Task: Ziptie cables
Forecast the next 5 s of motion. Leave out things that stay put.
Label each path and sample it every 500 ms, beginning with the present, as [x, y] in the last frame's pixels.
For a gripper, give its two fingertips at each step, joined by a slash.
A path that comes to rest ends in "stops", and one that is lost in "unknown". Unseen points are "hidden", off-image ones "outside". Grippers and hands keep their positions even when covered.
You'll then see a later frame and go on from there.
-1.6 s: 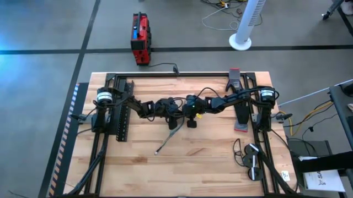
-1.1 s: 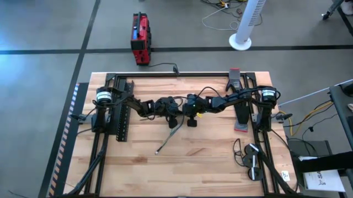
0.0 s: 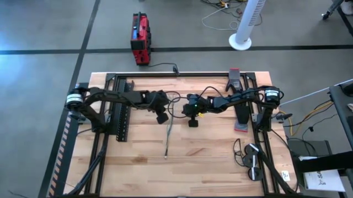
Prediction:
multicolored cable bundle: [169, 126] [168, 126] [168, 126] [168, 126] [168, 126] [168, 126] [167, 127] [166, 129] [171, 121] [177, 113] [177, 111]
black zip tie: [156, 109] [155, 110] [154, 111] [155, 111] [155, 111] [155, 111] [156, 109] [156, 107] [161, 100] [165, 93] [165, 91]
left gripper: [167, 109]/[167, 105] [162, 110]/[162, 105] [153, 110]/[151, 104] [145, 113]/[141, 107] [140, 119]/[136, 112] [136, 124]/[130, 117] [135, 122]/[126, 117] [134, 119]/[122, 117] [132, 117]/[122, 116] [130, 115]/[122, 114] [129, 115]/[122, 114]
right gripper: [182, 113]/[182, 111] [182, 113]/[182, 111] [182, 113]/[182, 111] [179, 113]/[178, 111] [174, 114]/[171, 110] [168, 114]/[164, 109] [167, 114]/[164, 110] [167, 114]/[164, 111] [174, 111]/[172, 109] [182, 109]/[180, 106] [183, 108]/[181, 105]

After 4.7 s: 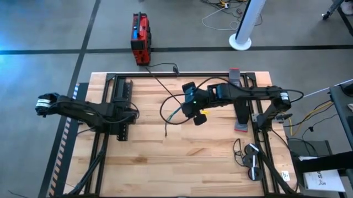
multicolored cable bundle: [179, 110] [175, 111] [180, 105] [189, 97] [186, 95] [160, 101] [153, 104] [160, 107] [164, 109] [168, 109] [172, 110]
black zip tie: [167, 90] [163, 92] [168, 88] [180, 74] [176, 65] [158, 88] [145, 88] [152, 87] [156, 89] [159, 94] [163, 99]
black slotted cable duct: [125, 111] [125, 111] [152, 111] [173, 105] [178, 102] [165, 111] [164, 112] [165, 111] [166, 110] [168, 110] [170, 110]
left gripper: [130, 114]/[122, 113] [129, 115]/[122, 114] [153, 116]/[147, 111] [170, 112]/[166, 106] [165, 116]/[161, 109] [140, 141]/[139, 134] [142, 127]/[141, 119] [145, 132]/[144, 126] stops
right gripper: [185, 108]/[183, 105] [182, 108]/[180, 106] [185, 105]/[183, 102] [196, 95]/[195, 92] [192, 93]/[192, 90] [161, 100]/[160, 98] [151, 105]/[149, 103] [159, 105]/[158, 102] [165, 105]/[164, 103] [170, 106]/[169, 103] [175, 107]/[173, 104]

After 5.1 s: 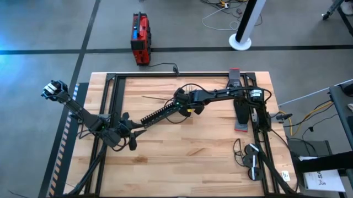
black zip tie: [163, 100] [178, 91] [175, 89] stops
right gripper: [176, 107]/[174, 104] [177, 106]/[175, 103] [186, 96]/[185, 92] [189, 91]/[187, 88] [191, 87]/[189, 84] [192, 87]/[190, 84] [190, 86]/[188, 83] [193, 88]/[191, 85] [194, 89]/[192, 86] [190, 90]/[187, 85] [186, 90]/[183, 85]

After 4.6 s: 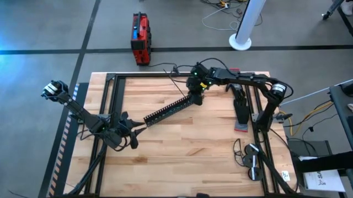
black zip tie: [177, 86] [177, 87] [177, 87] [178, 87] [181, 88] [184, 90] [186, 91] [178, 91] [176, 91] stops
left gripper: [147, 127]/[146, 123] [147, 127]/[146, 123] [147, 127]/[146, 123] [147, 127]/[146, 123] [147, 127]/[146, 123] [148, 127]/[146, 123] [149, 125]/[147, 121] [154, 114]/[149, 108] [157, 114]/[154, 108] [159, 116]/[157, 109] [161, 116]/[158, 110]
right gripper: [189, 90]/[186, 84] [185, 90]/[182, 85] [182, 90]/[179, 85] [179, 90]/[176, 86] [180, 92]/[178, 88] [182, 94]/[179, 91] [183, 95]/[181, 93] stops

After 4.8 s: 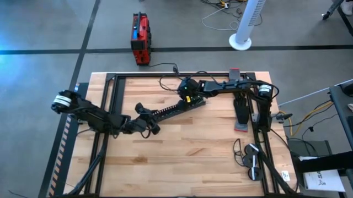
multicolored cable bundle: [178, 111] [179, 112] [180, 112] [181, 114] [181, 116] [183, 117] stops
black zip tie: [176, 92] [177, 96] [177, 99] [179, 104] [186, 105] [189, 105] [190, 105] [196, 104] [190, 96] [188, 94] [187, 97]
black slotted cable duct: [175, 110] [177, 111] [178, 111] [179, 112] [179, 115] [181, 116] stops
left gripper: [161, 117]/[158, 110] [162, 115]/[160, 109] [163, 114]/[161, 108] [163, 114]/[162, 109] [161, 117]/[160, 112] [166, 118]/[164, 113] stops
right gripper: [181, 96]/[179, 93] [181, 99]/[179, 96] [180, 102]/[179, 99] [181, 105]/[180, 102] [183, 107]/[181, 105] [183, 108]/[181, 105] [185, 106]/[184, 103] [190, 104]/[188, 101] [194, 103]/[193, 100] [194, 100]/[192, 96] [191, 100]/[189, 97]

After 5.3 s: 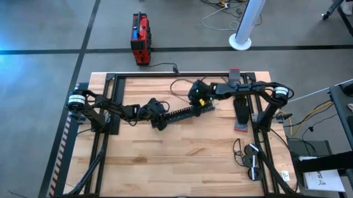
left gripper: [167, 117]/[165, 113] [167, 117]/[165, 112] [166, 118]/[164, 112] [166, 119]/[164, 113] [172, 119]/[170, 114] stops
right gripper: [191, 103]/[189, 101] [189, 107]/[188, 104] [189, 108]/[187, 106] [189, 108]/[187, 106] [189, 108]/[188, 105] [189, 107]/[187, 104] [188, 107]/[186, 104] [187, 107]/[186, 104] [187, 107]/[185, 104] [193, 106]/[191, 103] [200, 105]/[198, 101]

